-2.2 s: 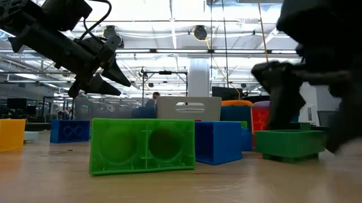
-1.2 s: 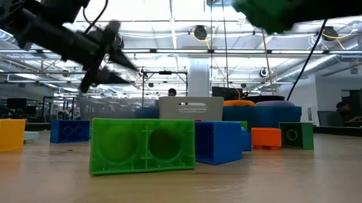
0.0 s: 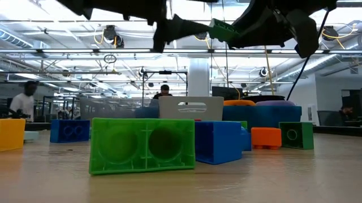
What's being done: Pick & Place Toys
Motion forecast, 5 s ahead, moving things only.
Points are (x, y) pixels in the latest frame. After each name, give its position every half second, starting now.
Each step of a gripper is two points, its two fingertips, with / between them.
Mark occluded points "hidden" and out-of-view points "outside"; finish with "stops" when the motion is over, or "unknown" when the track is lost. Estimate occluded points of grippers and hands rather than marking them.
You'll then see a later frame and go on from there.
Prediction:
long dark green brick: (226, 32) (220, 25) (211, 29) (203, 36) (153, 67) (125, 96) hidden hidden hidden hidden hidden
square dark green brick: (296, 136) (296, 136) (296, 136) (296, 136) (296, 136) (296, 136) (296, 136) (296, 136) (297, 136) (299, 136) (298, 117)
robot's left gripper: (209, 27)/outside (211, 38)/(222, 11) (214, 33)/(218, 22) (199, 33)/(202, 26) (144, 67)/(148, 64) (123, 95)/(128, 93) (117, 101)/(126, 96) (125, 95)/(139, 83) (128, 93)/(142, 81) stops
robot's right gripper: (233, 42)/(231, 34) (227, 34)/(227, 28) (226, 37)/(225, 30) (236, 25)/(237, 19) (249, 8)/(250, 10) (244, 23)/(245, 23) (244, 23)/(245, 24) (268, 16)/(253, 28) (297, 89)/(274, 92) (291, 122)/(268, 121) (293, 121)/(279, 121)

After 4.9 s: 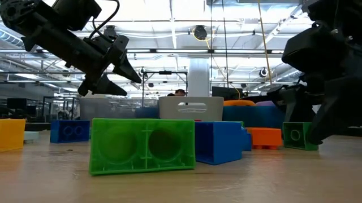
square dark green brick: (300, 136) (283, 53) (252, 16) (250, 17) (250, 20) (222, 29) (152, 47) (119, 100) hidden hidden hidden
robot's left gripper: (128, 93)/(141, 81) (150, 59)/(154, 34) (176, 32)/(179, 1) (240, 31)/outside (247, 32)/(260, 8) (235, 31)/(243, 18) (157, 55)/(165, 48) (122, 100)/(130, 96) (120, 103)/(135, 95) (134, 86)/(146, 73) (136, 83)/(148, 70)
robot's right gripper: (293, 122)/(279, 122) (285, 35)/(268, 42) (248, 12)/(243, 10) (246, 20)/(244, 15) (246, 23)/(244, 16) (248, 21)/(248, 15) (259, 4)/(259, 2) (253, 7)/(254, 6) (253, 9)/(254, 8) (261, 3)/(252, 12) (240, 78)/(233, 83)

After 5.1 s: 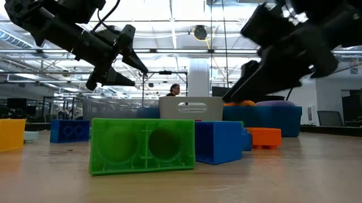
orange brick: (264, 138) (264, 138) (277, 138) (291, 138) (294, 138) (294, 138) (294, 138) (294, 138) (290, 137) (285, 136) (287, 132)
light green block: (230, 133) (230, 133) hidden hidden hidden hidden hidden hidden (243, 134) stops
dark blue brick: (70, 131) (70, 131) (54, 131) (38, 131) (35, 131) stops
robot's right gripper: (234, 89)/(229, 91) (225, 111)/(223, 108) (238, 122)/(233, 119) (237, 121)/(234, 119) (233, 111)/(231, 110) (226, 104)/(225, 102) (229, 115)/(226, 112) (253, 108)/(241, 108) (302, 102)/(285, 104) (296, 121)/(289, 120) (284, 129)/(281, 127)

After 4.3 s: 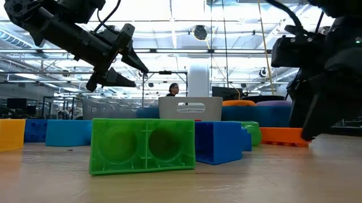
orange brick: (284, 137) (286, 133) (288, 130) (278, 103) (246, 61) (231, 50) (228, 45) (227, 44) (199, 46) (149, 75) (119, 92)
robot's left gripper: (137, 85)/(148, 71) (137, 85)/(148, 71) (137, 85)/(148, 71) (137, 84)/(149, 69) (150, 60)/(157, 40) (192, 55)/(202, 32) (225, 53)/(237, 27) (227, 47)/(232, 37) (199, 48)/(203, 43) (139, 76)/(143, 73) (121, 95)/(126, 91)
robot's right gripper: (297, 121)/(289, 120) (285, 119)/(282, 119) (285, 128)/(281, 126) (284, 100)/(279, 100) (248, 58)/(246, 54) (237, 56)/(235, 50) (235, 52)/(234, 46) (234, 48)/(233, 41) (242, 34)/(241, 29) (248, 28)/(247, 25) (243, 29)/(242, 27)

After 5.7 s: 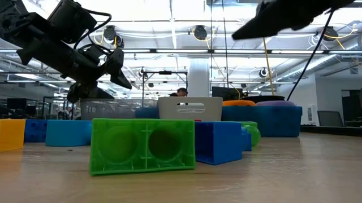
light green block: (242, 134) (241, 134) (239, 134) (240, 134) (239, 134) (236, 134) (232, 134) (229, 126) (233, 84) (236, 47) (235, 34)
robot's left gripper: (116, 98)/(132, 87) (116, 99)/(132, 87) (121, 96)/(136, 82) (123, 91)/(138, 77) (137, 71)/(145, 50) (136, 72)/(145, 51) (136, 72)/(145, 51) (136, 72)/(145, 51) (143, 60)/(149, 35) (171, 33)/(177, 4) (212, 42)/(225, 14)
robot's right gripper: (242, 31)/(237, 35) (240, 94)/(233, 92) (242, 120)/(236, 118) (245, 116)/(238, 114) (246, 83)/(245, 84) (246, 99)/(239, 102) (238, 128)/(234, 126) (237, 127)/(233, 125) (244, 86)/(239, 86) (241, 55)/(239, 50) (239, 45)/(239, 39)

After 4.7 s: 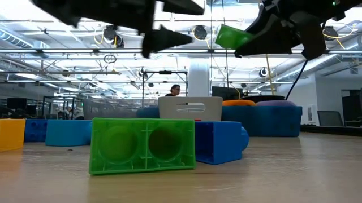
light green block: (235, 39) (234, 30) (231, 31) (231, 31) (230, 31) (224, 35) (187, 42) (166, 47) hidden hidden hidden
robot's left gripper: (192, 38)/(202, 11) (214, 42)/(226, 11) (214, 43)/(226, 11) (214, 48)/(226, 15) (232, 53)/(248, 19) (239, 44)/(246, 28) (221, 39)/(227, 27) (150, 67)/(155, 60) (132, 88)/(144, 76) (130, 90)/(147, 74) (130, 90)/(147, 74)
robot's right gripper: (239, 49)/(238, 43) (239, 42)/(239, 36) (234, 44)/(234, 37) (234, 45)/(234, 37) (233, 43)/(233, 36) (234, 44)/(234, 37) (238, 38)/(239, 31) (244, 27)/(245, 24) (240, 38)/(241, 34) (240, 36)/(239, 34) (232, 45)/(221, 55)

